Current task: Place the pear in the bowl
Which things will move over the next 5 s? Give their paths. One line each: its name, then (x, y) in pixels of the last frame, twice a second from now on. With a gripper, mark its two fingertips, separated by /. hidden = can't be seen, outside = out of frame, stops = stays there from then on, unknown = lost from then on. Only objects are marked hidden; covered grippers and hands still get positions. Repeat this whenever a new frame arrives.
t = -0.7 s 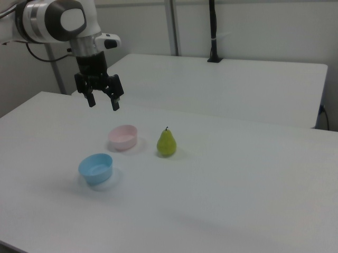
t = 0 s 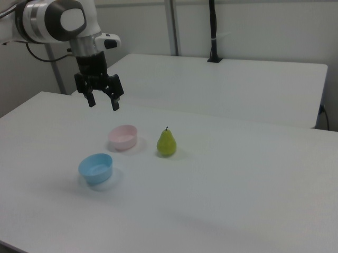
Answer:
green pear: (166, 143) (166, 143) (166, 143) (166, 143) (166, 142) (166, 137) (165, 132) (155, 128) (132, 123) (120, 123) (122, 129)
gripper: (117, 109)/(95, 106) (132, 105)/(111, 102) (158, 118)/(137, 115) (169, 133)/(149, 130) (174, 142)/(154, 139) (175, 146)/(157, 143) (174, 144)/(160, 142) (167, 126)/(153, 124) (137, 119)/(124, 117) (129, 127)/(117, 124) (130, 133)/(118, 131)

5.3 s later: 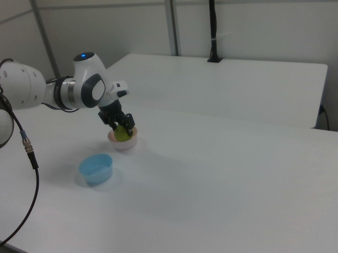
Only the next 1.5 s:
gripper: (131, 135)/(118, 132) (133, 128)/(115, 125) (126, 112)/(108, 108) (116, 106)/(96, 103)

